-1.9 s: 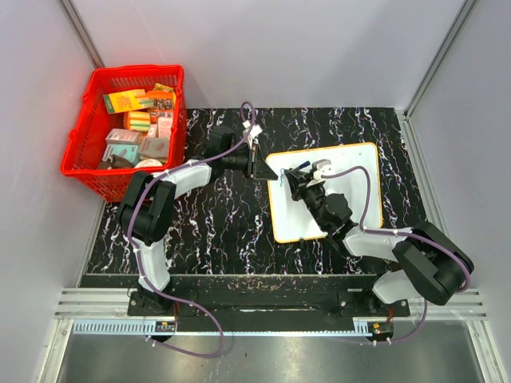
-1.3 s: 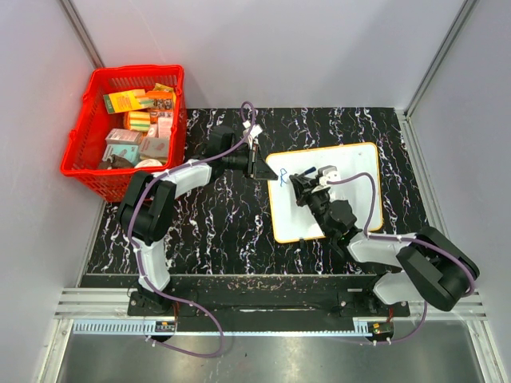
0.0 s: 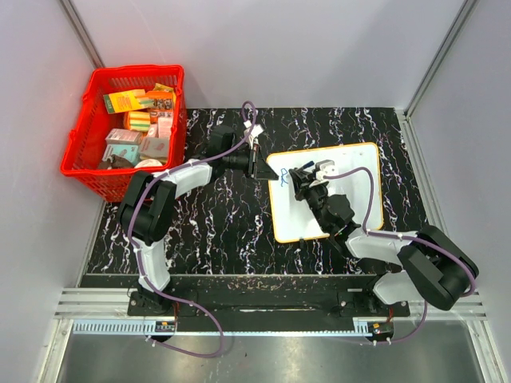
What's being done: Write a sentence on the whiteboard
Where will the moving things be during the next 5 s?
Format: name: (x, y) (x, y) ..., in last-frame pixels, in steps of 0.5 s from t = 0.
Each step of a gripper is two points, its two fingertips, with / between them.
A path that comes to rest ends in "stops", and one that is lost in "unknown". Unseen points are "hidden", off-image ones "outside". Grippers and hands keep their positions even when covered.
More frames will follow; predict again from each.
white marker with blue cap: (300, 169) (302, 170) (304, 170) (306, 171) (307, 175) (308, 176) (309, 168) (304, 165) (306, 164) (314, 167) (312, 168)
robot's right gripper: (293, 168)/(293, 168) (297, 166)/(297, 166) (297, 167)/(297, 167) (297, 171)/(297, 171) (298, 174)/(298, 174) (300, 175)/(300, 175) (301, 167)/(301, 167) (297, 163)/(297, 163) (298, 163)/(298, 163) (306, 165)/(307, 165) (305, 168)/(305, 168)

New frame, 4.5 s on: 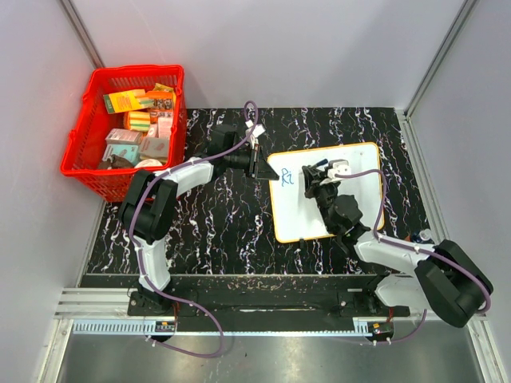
white marker with blue cap: (315, 167) (312, 168) (311, 167) (310, 167) (311, 169) (312, 172) (310, 174) (317, 177) (320, 169) stops
robot's right gripper: (306, 165)/(307, 165) (305, 168)/(305, 168) (303, 166)/(303, 166) (302, 167)/(302, 167) (303, 170)/(304, 170) (304, 173)/(305, 173) (301, 175)/(302, 175) (310, 174)/(310, 174) (311, 168)/(311, 168) stops

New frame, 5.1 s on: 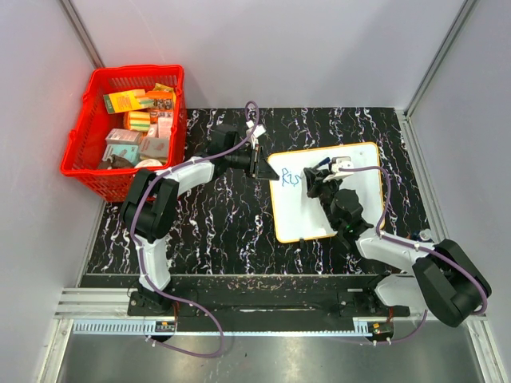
white marker with blue cap: (316, 168) (321, 166) (318, 165) (316, 167) (318, 168) (323, 168) (327, 168) (324, 170) (326, 171) (332, 169) (337, 170)
robot's right gripper: (308, 168)/(308, 168) (313, 166)/(313, 166) (310, 165)/(310, 165) (306, 166)/(307, 166) (308, 171)/(309, 170) (313, 172)/(313, 172) (319, 168)/(319, 168) (315, 173)/(316, 173) (319, 170)/(319, 170) (323, 168)/(324, 168) (328, 167)/(328, 167)

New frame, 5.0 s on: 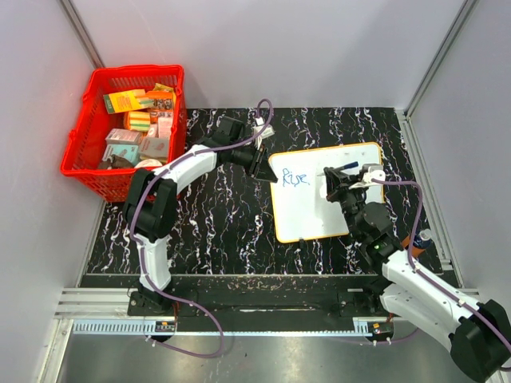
white marker with blue cap: (337, 170) (338, 172) (338, 172) (337, 173) (336, 173) (335, 167) (343, 161) (355, 155) stops
robot's left gripper: (275, 180)/(277, 181) (272, 180)/(273, 183) (270, 181)/(272, 184) (271, 181)/(273, 184) (272, 181)/(274, 184) (272, 181)/(274, 184) (270, 182)/(272, 185) (264, 201)/(264, 201) (235, 181)/(252, 194) (260, 184)/(271, 186) (271, 184)/(277, 185)
robot's right gripper: (328, 167)/(328, 167) (328, 169)/(329, 169) (329, 170)/(329, 170) (328, 171)/(328, 171) (327, 172)/(327, 172) (326, 165)/(326, 165) (339, 157)/(339, 157) (343, 155)/(343, 155) stops

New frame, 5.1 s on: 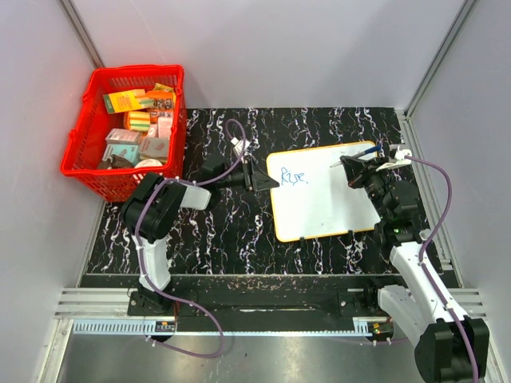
white marker with blue cap: (355, 157) (356, 157) (352, 160) (342, 168) (338, 166) (338, 166) (330, 172) (331, 172) (330, 167) stops
robot's right gripper: (344, 157)/(344, 157) (344, 157)/(344, 157) (342, 159)/(343, 159) (331, 169)/(331, 169) (327, 166)/(328, 166) (329, 164)/(329, 164) (321, 171)/(321, 171) (323, 170)/(324, 170) (323, 164)/(323, 164) (322, 164)/(322, 164) (319, 165)/(319, 165)

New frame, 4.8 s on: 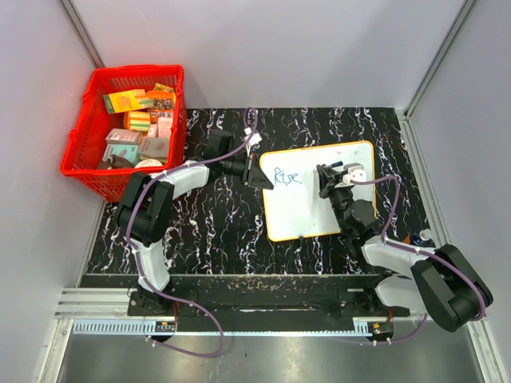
white marker with blue cap: (327, 168) (326, 169) (330, 169) (330, 169) (330, 169) (330, 167) (332, 160) (334, 156) (334, 155) (332, 156) (332, 160)
robot's right gripper: (320, 165)/(321, 165) (318, 167)/(318, 167) (322, 168)/(323, 168) (321, 169)/(322, 169) (317, 170)/(317, 170) (321, 164)/(322, 164) (322, 158)/(322, 158) (329, 153)/(330, 153) (326, 154)/(326, 154) (324, 156)/(324, 156) (323, 162)/(324, 162)

